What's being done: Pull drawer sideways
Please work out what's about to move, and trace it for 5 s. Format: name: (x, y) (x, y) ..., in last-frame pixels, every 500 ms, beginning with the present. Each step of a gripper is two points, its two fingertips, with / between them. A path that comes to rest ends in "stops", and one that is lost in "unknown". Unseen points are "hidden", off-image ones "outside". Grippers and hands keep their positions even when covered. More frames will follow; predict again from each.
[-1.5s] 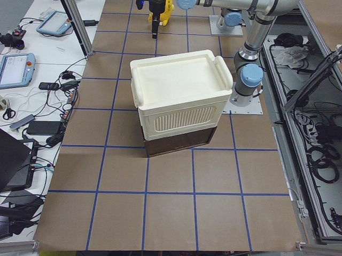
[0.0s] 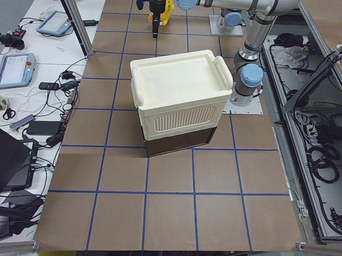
robot's left gripper: (155, 39)/(156, 28) (156, 41)/(156, 30) (162, 52)/(160, 43) (165, 73)/(164, 68) (162, 82)/(164, 83) (156, 83)/(161, 89) (157, 89)/(162, 94) (158, 91)/(163, 95) (160, 94)/(162, 95) (160, 93)/(162, 94) (159, 91)/(161, 93)

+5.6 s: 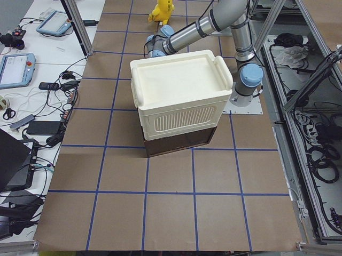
robot's left gripper: (159, 90)/(161, 91) (159, 88)/(160, 90) (158, 87)/(160, 89) (158, 86)/(160, 87) (158, 84)/(159, 86) (158, 83)/(159, 85) (157, 82)/(159, 84) (157, 81)/(159, 83) (157, 81)/(158, 83) stops

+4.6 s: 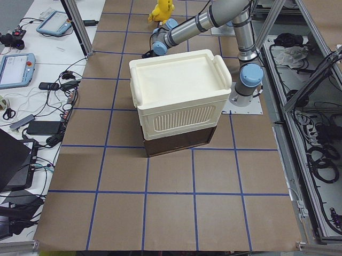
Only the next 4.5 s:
robot's left gripper: (156, 80)/(158, 81) (156, 78)/(158, 81) (156, 78)/(158, 80) (156, 76)/(158, 79) (152, 67)/(156, 75) (150, 54)/(153, 57) (152, 45)/(154, 40) (154, 43)/(157, 34) stops

